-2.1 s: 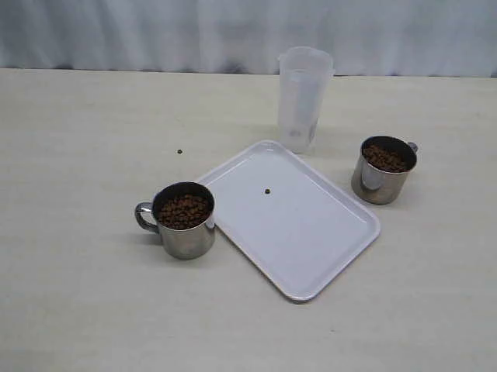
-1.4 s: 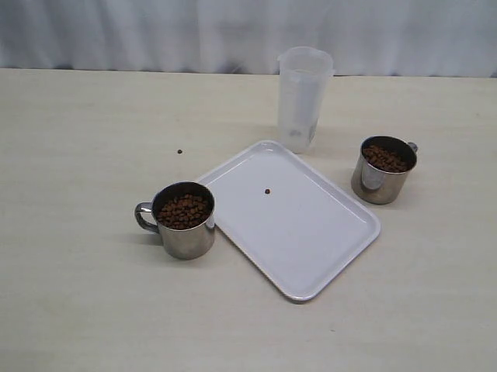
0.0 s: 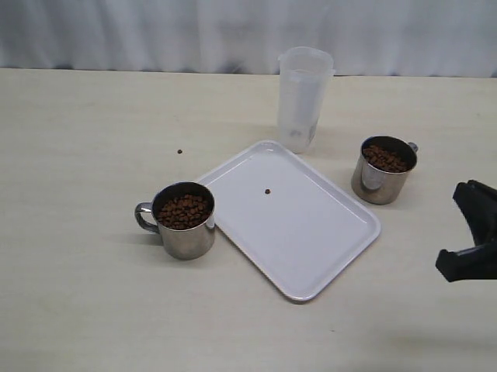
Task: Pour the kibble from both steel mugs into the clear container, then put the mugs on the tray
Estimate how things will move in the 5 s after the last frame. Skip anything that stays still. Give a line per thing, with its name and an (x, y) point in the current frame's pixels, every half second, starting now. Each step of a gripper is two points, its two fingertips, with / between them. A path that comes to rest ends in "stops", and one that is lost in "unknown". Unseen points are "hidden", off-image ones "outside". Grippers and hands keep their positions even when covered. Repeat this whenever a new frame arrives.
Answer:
steel mug: (384, 170) (384, 170) (384, 170) (383, 169) (383, 169) (382, 169) (381, 169) (381, 169) (391, 161) (431, 129) (417, 128)
robot's right gripper: (462, 188)/(466, 187) (407, 188)/(410, 187) (383, 192)/(420, 176) (369, 190)/(403, 171) (366, 178)/(398, 160) (360, 176)/(390, 157) (354, 181)/(382, 161) (354, 178)/(382, 158) (353, 176)/(377, 159) (403, 128)/(441, 111) (386, 140)/(424, 121)

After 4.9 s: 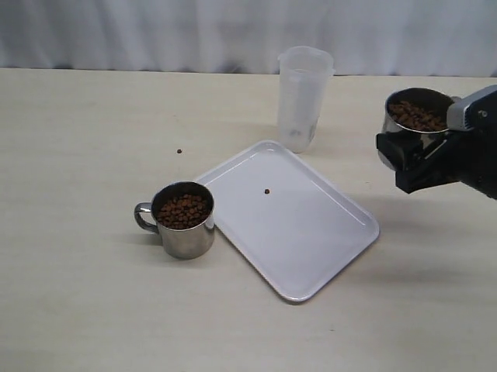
steel mug: (416, 129) (422, 123) (428, 117) (430, 116) (428, 122) (421, 104) (411, 70) (401, 37) (384, 13) (379, 9) (368, 17)
robot's right gripper: (385, 136)/(423, 116) (384, 146)/(422, 129) (381, 159)/(415, 141) (413, 111)/(455, 94) (422, 135)/(465, 121) (373, 140)/(411, 117) (401, 132)/(445, 112) (383, 47)/(428, 20) (364, 18)/outside (361, 17)/outside (350, 35)/outside

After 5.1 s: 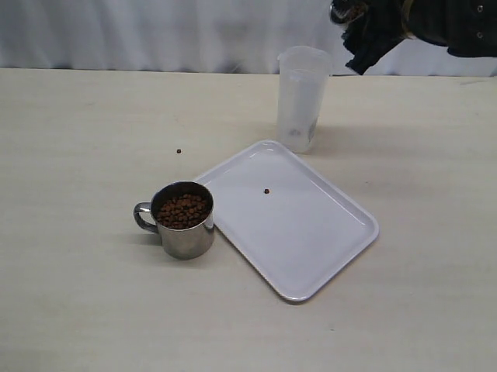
steel mug: (365, 19) (362, 21) (359, 24) (355, 22) (349, 20) (347, 12) (344, 15) (339, 26) (339, 24) (336, 20) (335, 18)
robot's right gripper: (348, 28)/outside (343, 29)/outside (341, 38)/outside (335, 47)/(351, 4) (339, 34)/outside (337, 23)/outside (337, 26)/outside (334, 37)/outside (335, 37)/outside (333, 33)/outside (333, 29)/outside

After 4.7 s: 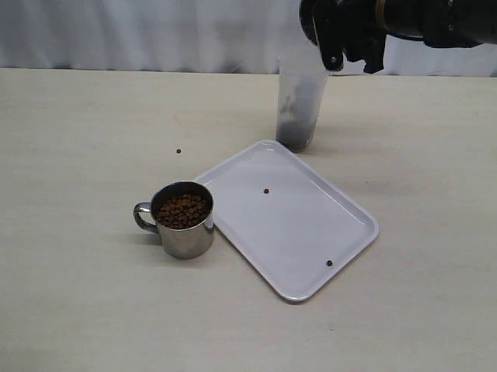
steel mug: (335, 19) (335, 17) (334, 12) (330, 11) (330, 12) (329, 12) (317, 14) (316, 18) (319, 22) (317, 21) hidden
robot's right gripper: (332, 29)/outside (333, 28)/outside (332, 22)/outside (330, 22)/outside (333, 20)/outside (334, 19)/outside (324, 17)/outside (325, 15)/outside (331, 25)/(300, 3) (330, 25)/(298, 2) (341, 8)/outside

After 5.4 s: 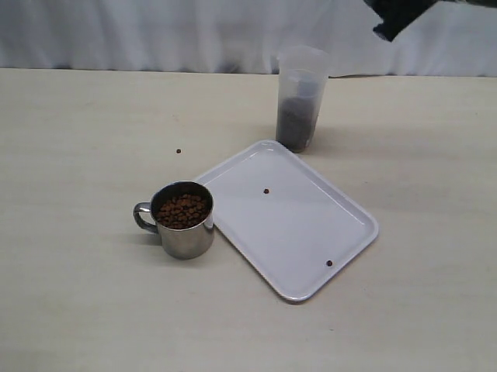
steel mug: hidden (403, 91) (389, 149) (385, 157) (382, 160) (378, 164) stops
robot's right gripper: outside (373, 106)/(393, 77) (372, 169)/(391, 144) (359, 167)/(380, 147) (356, 174)/(379, 149) (381, 142)/(404, 124) (473, 124)/(476, 124) outside outside (487, 222)/(491, 221) (474, 228)/(479, 225)

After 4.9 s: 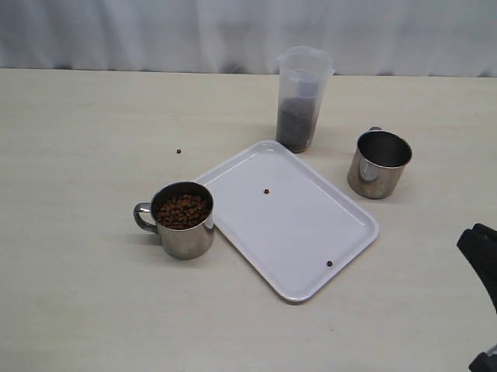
robot's left gripper: outside outside outside outside outside outside outside outside (122, 251)/(123, 251) (152, 226)/(152, 226) (151, 224)/(169, 250)
robot's right gripper: (462, 234)/(466, 232) outside outside outside outside stops

